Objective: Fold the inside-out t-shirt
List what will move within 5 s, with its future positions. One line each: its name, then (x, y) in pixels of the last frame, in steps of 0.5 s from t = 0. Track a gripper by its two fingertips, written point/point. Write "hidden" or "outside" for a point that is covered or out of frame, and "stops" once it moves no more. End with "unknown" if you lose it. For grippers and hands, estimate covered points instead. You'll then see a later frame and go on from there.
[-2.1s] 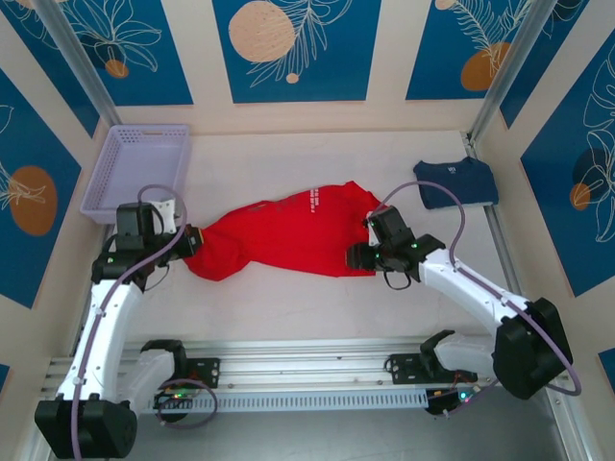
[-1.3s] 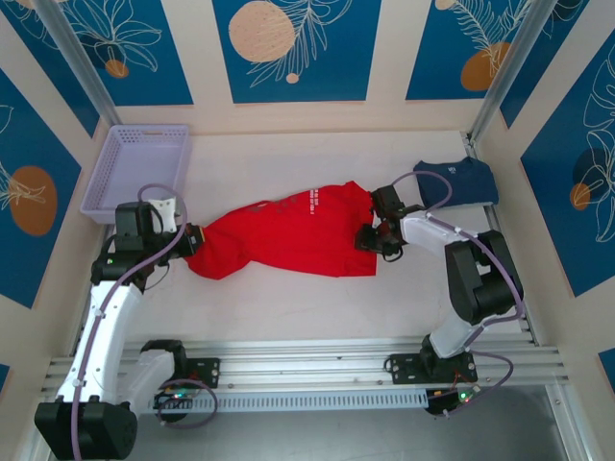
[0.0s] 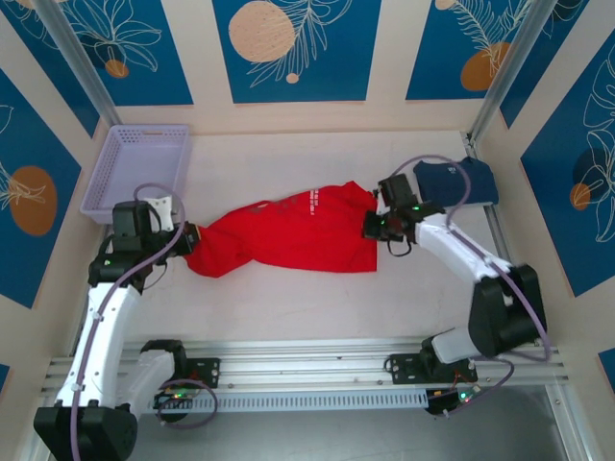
red t-shirt: (292, 231) (278, 198) (252, 186) (276, 218) (266, 206) (255, 194) (283, 221) (281, 207) stops
robot's left gripper: (196, 231)/(196, 231) (135, 137)/(135, 137) (19, 102)/(19, 102) (90, 69)/(90, 69) (74, 70)/(74, 70) (8, 100)/(9, 100) (140, 63)/(141, 63) (199, 103)/(222, 99) (199, 159)/(224, 149) (211, 270)/(236, 261) (268, 256)/(291, 267)
robot's right gripper: (367, 230)/(368, 230) (419, 133)/(420, 133) (503, 114)/(504, 114) (471, 101)/(472, 101) (478, 107)/(479, 107) (513, 128)/(514, 128) (451, 95)/(452, 95) (394, 106)/(409, 108) (379, 195)/(395, 198) (391, 258)/(405, 265) (397, 254)/(398, 254)

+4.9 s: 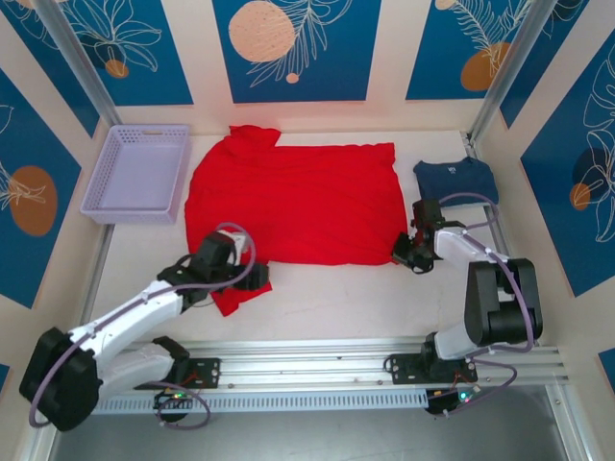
robot's left gripper: (240, 269)/(264, 272) (350, 235)/(363, 258) (373, 250)/(373, 250) (365, 253)/(366, 254) (365, 254)/(366, 254) (367, 255)/(367, 255) (375, 256)/(375, 256) (373, 259)/(373, 259) (373, 259)/(373, 259) (373, 259)/(374, 259) (363, 250)/(373, 261)
robot's right gripper: (398, 258)/(399, 259) (396, 245)/(397, 246) (404, 241)/(406, 241) (404, 238)/(413, 243) (384, 245)/(393, 251) (399, 241)/(399, 242) (407, 225)/(414, 227) (388, 233)/(399, 238) (377, 227)/(384, 233) (386, 227)/(386, 228) (412, 258)/(413, 259)

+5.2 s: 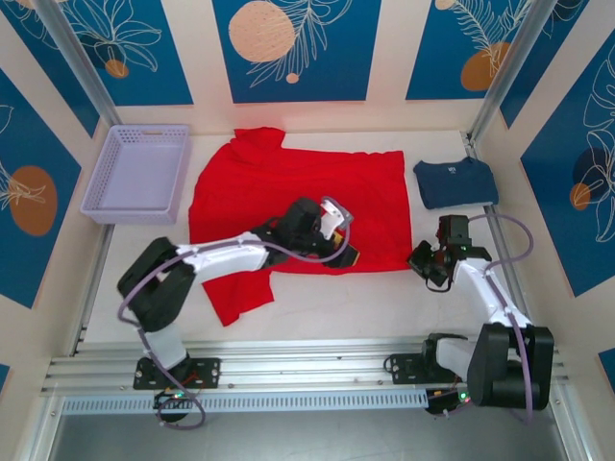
red t-shirt: (287, 215) (287, 215) (287, 215) (287, 215) (289, 205) (279, 205) (261, 214) (269, 226) (274, 230) (268, 222) (268, 222)
robot's left gripper: (344, 242)/(357, 254) (257, 286)/(278, 292) (205, 311)/(222, 308) (215, 315)/(225, 313) (217, 286)/(217, 286) (160, 187)/(160, 187) (35, 98)/(35, 98) (193, 80)/(193, 80) (215, 127)/(242, 124) (205, 194)/(231, 185) (199, 257)/(224, 248)
robot's right gripper: (413, 264)/(414, 265) (414, 258)/(416, 259) (410, 252)/(411, 253) (408, 251)/(409, 252) (411, 236)/(412, 237) (437, 169)/(438, 170) (514, 146)/(515, 146) (437, 104)/(440, 106) (392, 154)/(406, 160) (385, 251)/(401, 259) (393, 248)/(393, 249)

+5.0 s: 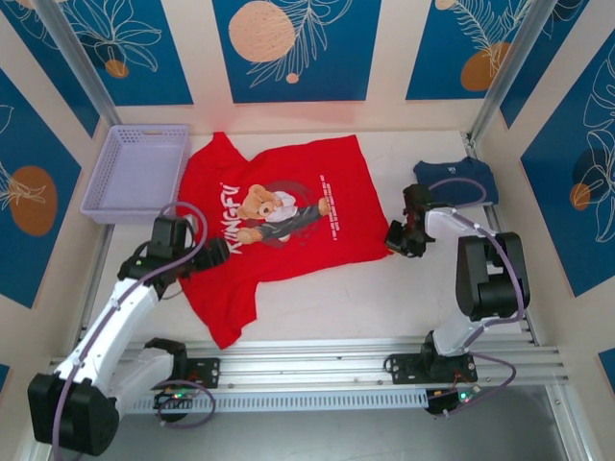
red t-shirt: (268, 222) (275, 220) (282, 218) (284, 217) (284, 213) (284, 204) (284, 200) (287, 205) (289, 209) (294, 215) (302, 223)
robot's left gripper: (198, 258)/(224, 249) (224, 301)/(245, 299) (243, 325)/(260, 327) (250, 344)/(271, 345) (255, 345)/(264, 345) (242, 308)/(242, 308) (153, 175)/(153, 175) (61, 99)/(61, 99) (103, 36)/(103, 36) (211, 96)/(218, 97) (205, 143)/(234, 139)
robot's right gripper: (393, 248)/(394, 248) (416, 224)/(417, 225) (414, 225)/(414, 225) (413, 224)/(413, 225) (412, 225)/(412, 225) (413, 219)/(414, 219) (445, 159)/(446, 160) (497, 150)/(498, 150) (481, 131)/(481, 132) (410, 112)/(416, 115) (363, 181)/(377, 185)

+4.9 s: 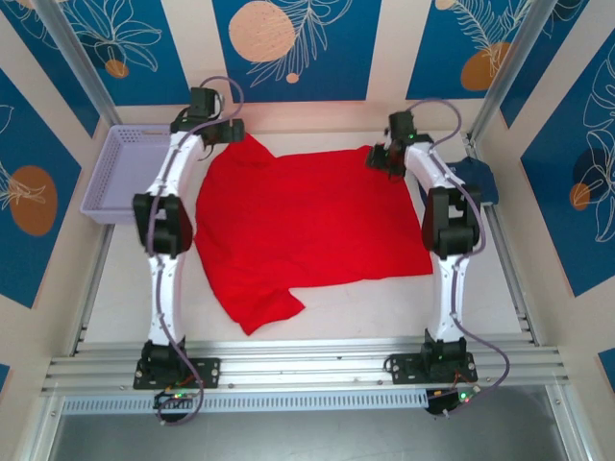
robot's left gripper: (209, 133)/(238, 131) (202, 239)/(230, 231) (219, 258)/(245, 252) (224, 247)/(250, 243) (223, 252)/(251, 248) (210, 314)/(236, 305) (231, 322)/(251, 316) (245, 315)/(260, 312) (255, 297)/(258, 297) (254, 294)/(256, 294) (244, 294)/(256, 289)
robot's right gripper: (371, 163)/(384, 166) (342, 229)/(356, 232) (288, 312)/(301, 305) (296, 308)/(296, 308) (287, 301)/(291, 299) (268, 318)/(277, 312) (270, 297)/(275, 297) (269, 297)/(274, 297) (275, 296)/(284, 294) (270, 307)/(281, 299) (275, 294)/(276, 294)

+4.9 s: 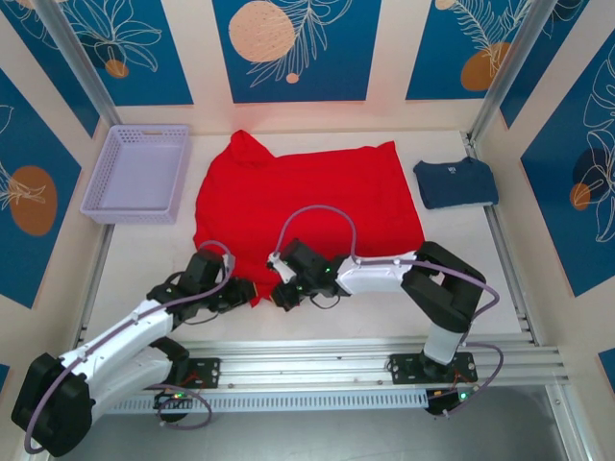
robot's left gripper: (248, 295)/(254, 292) (241, 291)/(258, 287) (242, 315)/(259, 311) (255, 319)/(274, 314) (261, 292)/(274, 290) (263, 288)/(269, 288) (248, 298)/(248, 298) (244, 308)/(244, 308) (249, 302)/(249, 302) (250, 298)/(250, 298) (241, 292)/(242, 292)
robot's right gripper: (275, 297)/(275, 297) (274, 282)/(275, 282) (273, 285)/(274, 285) (273, 285)/(274, 285) (274, 283)/(274, 283) (275, 282)/(275, 283) (279, 285)/(285, 285) (346, 253)/(359, 255) (425, 257)/(439, 269) (424, 268)/(433, 277) (431, 264)/(431, 264)

